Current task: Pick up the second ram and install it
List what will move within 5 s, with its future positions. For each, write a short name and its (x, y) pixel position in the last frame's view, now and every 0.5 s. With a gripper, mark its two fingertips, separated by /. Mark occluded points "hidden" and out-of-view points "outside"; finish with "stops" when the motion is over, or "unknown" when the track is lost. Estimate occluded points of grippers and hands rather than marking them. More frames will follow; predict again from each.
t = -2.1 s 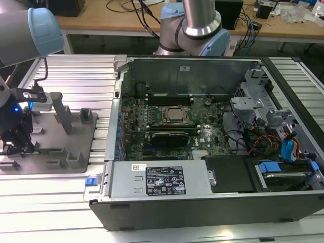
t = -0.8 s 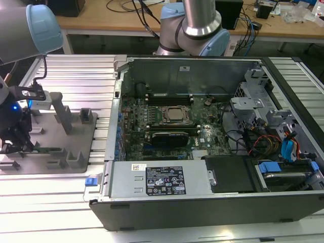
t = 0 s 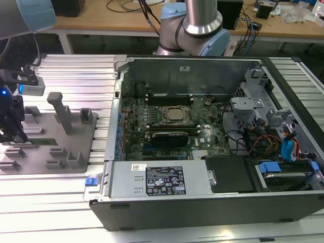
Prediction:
green RAM stick: (29, 142) (27, 138) (22, 131) (15, 121) (10, 112) (6, 104) (2, 95) (0, 89) (0, 84) stops
gripper: (18, 151)/(18, 151) (14, 145)/(14, 145) (10, 140)/(10, 140) (3, 131)/(3, 131) outside outside outside outside outside outside outside

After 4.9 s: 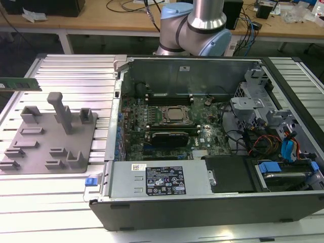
green RAM stick: (1, 84) (8, 84) (16, 84) (24, 84) (32, 84) (39, 84) (47, 84) (56, 84) (67, 84) (78, 84) (90, 85)
gripper: outside outside (4, 93)/(4, 93) (13, 93)/(13, 93) (21, 93)/(21, 93) (30, 93)/(30, 93) (38, 93)/(38, 93) (48, 93)/(48, 93) (56, 93)/(56, 93) (69, 94)/(69, 94) (82, 94)/(82, 94)

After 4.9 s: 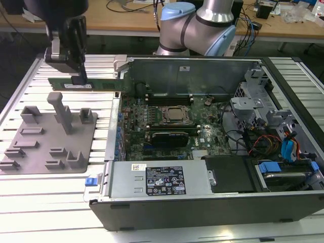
green RAM stick: (87, 85) (101, 85) (114, 85) (127, 87) (139, 89) (152, 91) (165, 93) (169, 94) (174, 95) (178, 96) (179, 97)
gripper: (80, 94)/(80, 94) (95, 94)/(95, 94) (105, 94)/(105, 94) (117, 96)/(117, 96) (129, 97)/(129, 97) (145, 100)/(145, 100) (158, 102)/(158, 102) (162, 103)/(162, 103) (165, 102)/(165, 102) (170, 103)/(170, 103) (175, 105)/(175, 105)

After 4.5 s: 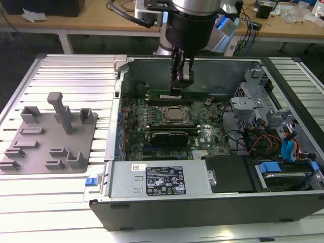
green RAM stick: (178, 96) (179, 97) (180, 98) (181, 99) (182, 101) (181, 102) (180, 104) (179, 105) (179, 106) (179, 107) (179, 108)
gripper: (170, 103)/(170, 103) (175, 105)/(175, 105) (175, 105)/(175, 105) (174, 108)/(174, 108) (174, 108)/(174, 108) (173, 108)/(173, 108) (172, 111)/(172, 111) stops

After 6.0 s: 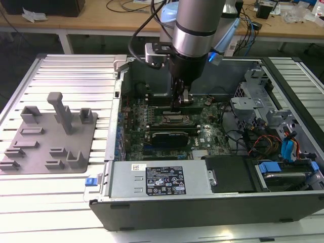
green RAM stick: (178, 111) (177, 114) (177, 117) (177, 119) (176, 121) stops
gripper: (171, 118)/(171, 118) (170, 121)/(170, 121) (170, 123)/(170, 123) (169, 126)/(169, 126) (169, 127)/(169, 127) stops

